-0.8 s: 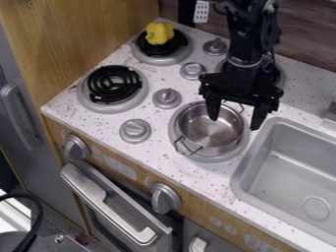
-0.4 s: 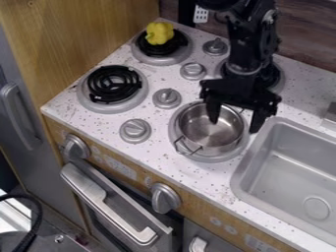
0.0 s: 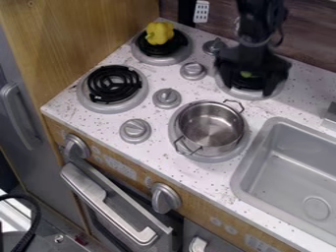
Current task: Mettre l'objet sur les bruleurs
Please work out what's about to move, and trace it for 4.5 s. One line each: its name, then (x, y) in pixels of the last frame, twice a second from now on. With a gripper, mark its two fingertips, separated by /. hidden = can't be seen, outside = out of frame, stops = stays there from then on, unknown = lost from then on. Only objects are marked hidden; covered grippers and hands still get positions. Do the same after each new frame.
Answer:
small green toy vegetable: (248, 68) (248, 68) (248, 68) (247, 68) (242, 67) (239, 68) (201, 59) (151, 61) (124, 68) (108, 74)
black robot gripper: (229, 87)/(266, 96) (229, 81)/(263, 86) (228, 74)/(260, 77) (230, 71)/(257, 74) (230, 71)/(250, 74) (230, 72)/(247, 75) (191, 65)/(208, 67) (142, 67)/(159, 68) (115, 75)/(133, 75) (99, 81)/(117, 80)

